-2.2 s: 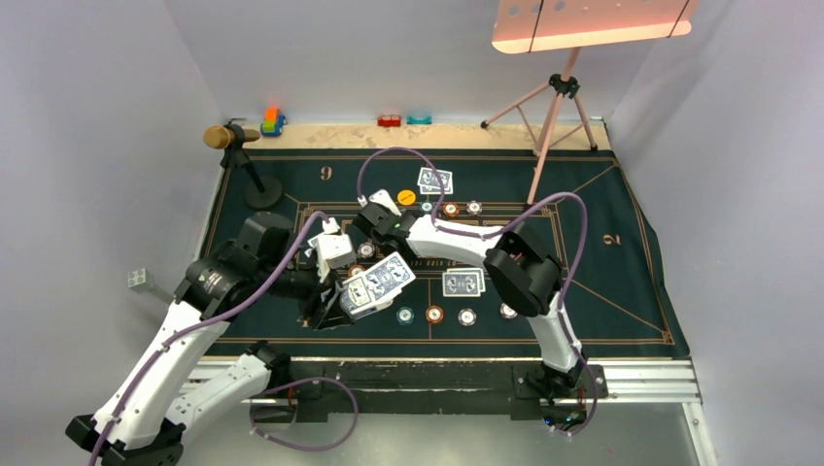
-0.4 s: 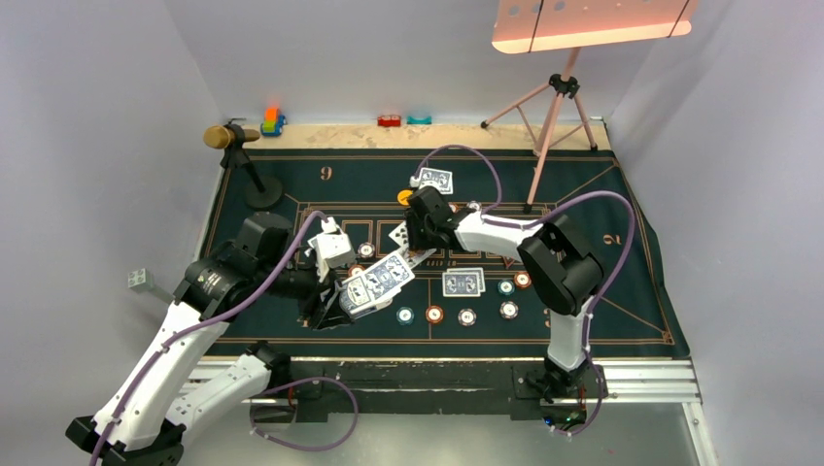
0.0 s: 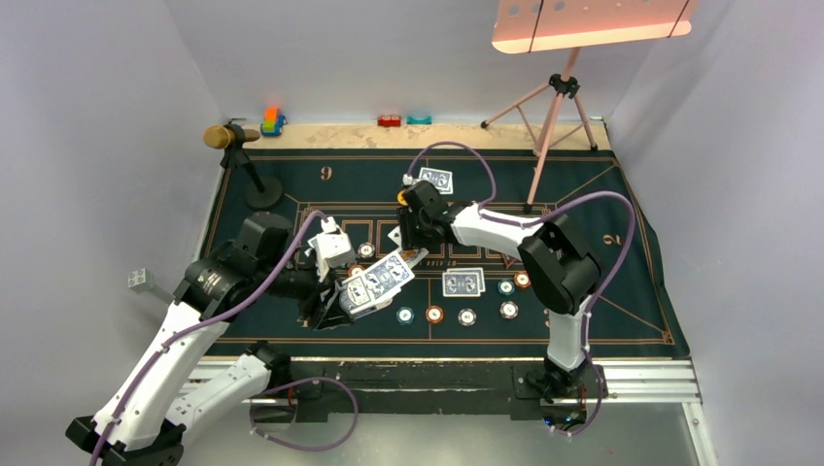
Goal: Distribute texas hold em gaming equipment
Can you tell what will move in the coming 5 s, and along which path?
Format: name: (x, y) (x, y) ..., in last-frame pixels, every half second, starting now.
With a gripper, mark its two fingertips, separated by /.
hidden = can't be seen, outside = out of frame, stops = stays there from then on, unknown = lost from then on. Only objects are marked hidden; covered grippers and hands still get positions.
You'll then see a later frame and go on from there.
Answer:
red-suit playing card: (389, 275) (387, 274) (383, 270) (382, 269) (384, 268) (391, 267) (392, 268) (393, 267) (398, 264) (412, 234) (439, 217)
robot's right gripper: (404, 245)/(419, 242) (416, 220)/(444, 216) (407, 259)/(424, 252) (383, 269)/(401, 264) (386, 265)/(396, 263) (399, 249)/(405, 248) (396, 249)/(411, 246) (389, 263)/(397, 263) (396, 257)/(399, 257) (411, 229)/(411, 229) (440, 209)/(440, 209)

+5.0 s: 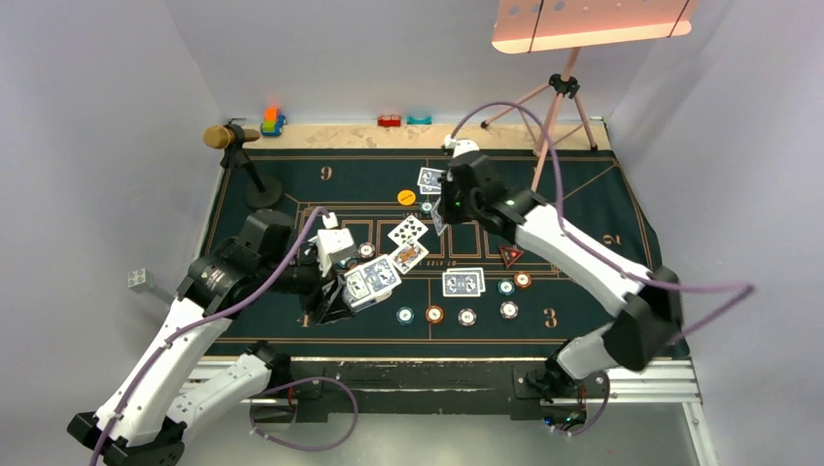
red-suit playing card: (439, 216) hidden hidden hidden hidden (429, 241) hidden hidden hidden hidden hidden
blue-backed playing card: (377, 277) (377, 277) (376, 278) (376, 278) (376, 278) (376, 278) (375, 278) (374, 275) (376, 271) (380, 266) (386, 260)
robot's right gripper: (440, 210)/(440, 210) (446, 220)/(446, 220) (434, 221)/(434, 221) (413, 240)/(422, 233) (401, 247)/(421, 235) (412, 205)/(442, 199) (382, 258)/(401, 249) (374, 280)/(391, 273) (379, 273)/(389, 270) (388, 264)/(392, 263) (397, 255)/(397, 255)

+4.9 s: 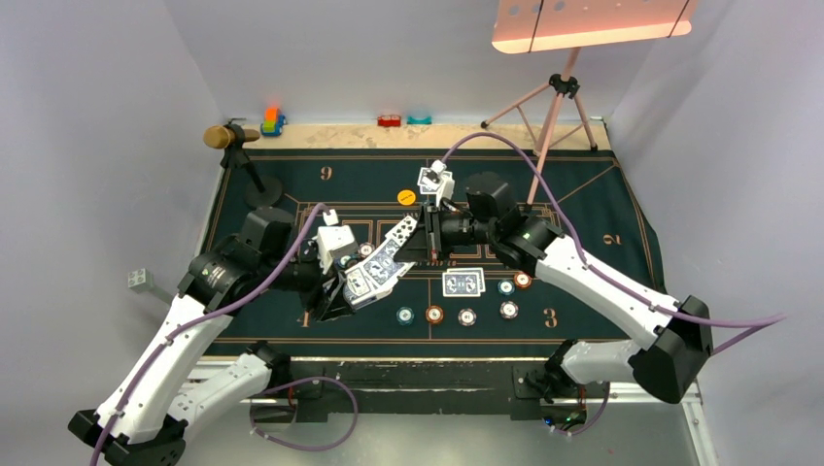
blue-backed playing card: (384, 263) (400, 240) (414, 245) (405, 257) (399, 265) (403, 268) stops
robot's right gripper: (395, 256)/(396, 256) (410, 236)/(410, 236) (427, 229)/(427, 229) (412, 260)/(412, 260) (405, 267)/(405, 267) (410, 263)/(424, 265) (408, 231)/(433, 232) (381, 255)/(397, 249) (372, 271)/(385, 267) (378, 272)/(385, 270) (390, 263)/(393, 262)

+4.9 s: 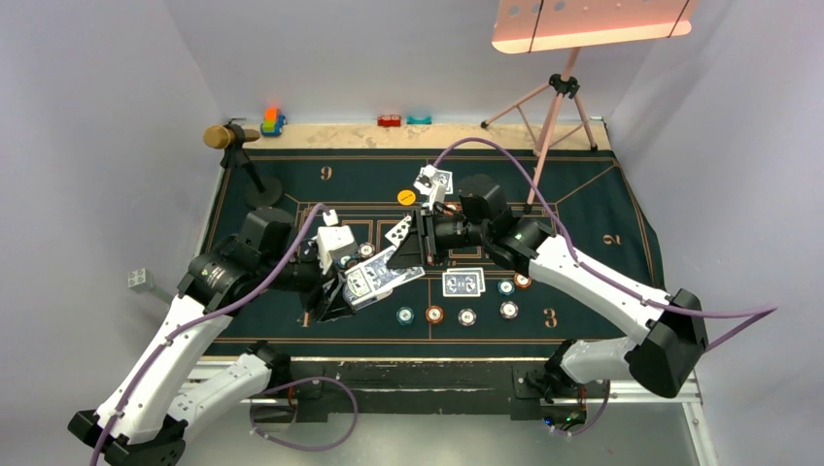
blue-backed playing card: (381, 270) (388, 265) (406, 246) (422, 231) (410, 257) (406, 267) (405, 266) (404, 266) hidden (404, 266) (404, 266)
robot's right gripper: (388, 263)/(392, 262) (400, 257)/(403, 256) (413, 241)/(413, 241) (436, 222)/(436, 222) (416, 256)/(416, 256) (416, 263)/(416, 263) (419, 258)/(435, 258) (406, 249)/(424, 244) (394, 284)/(414, 275) (389, 288)/(411, 278) (386, 265)/(405, 258)

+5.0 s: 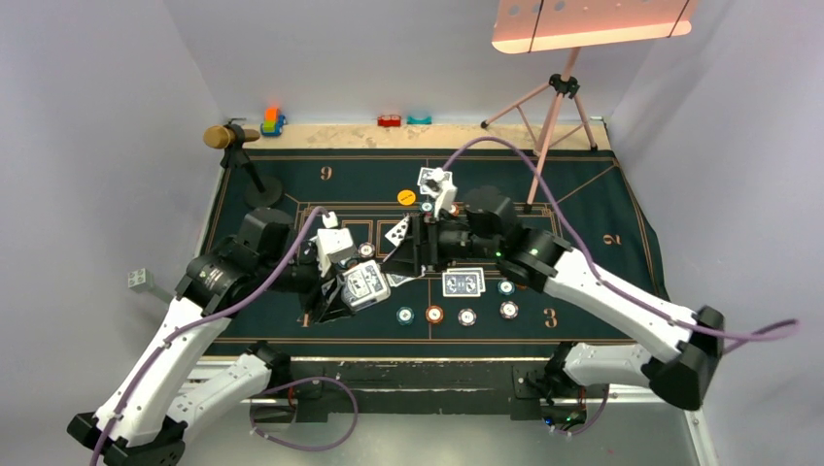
blue-backed card deck in box: (364, 284) (365, 276) (362, 289) (360, 307) (357, 316) stops
robot's left gripper: (348, 284)/(356, 310) (352, 274)/(360, 300) (347, 262)/(361, 298) (320, 234)/(346, 259) (298, 229)/(331, 250) (277, 211)/(315, 223) (264, 220)/(301, 224) (279, 227)/(312, 232) (284, 217)/(316, 225) stops
robot's right gripper: (382, 267)/(401, 259) (363, 273)/(369, 271) (362, 278)/(363, 278) (368, 301)/(370, 301) (355, 311)/(366, 308) (372, 289)/(392, 279) (517, 188)/(545, 199) (571, 201)/(602, 221) (576, 207)/(608, 228) (568, 203)/(601, 222) (549, 199)/(585, 209)

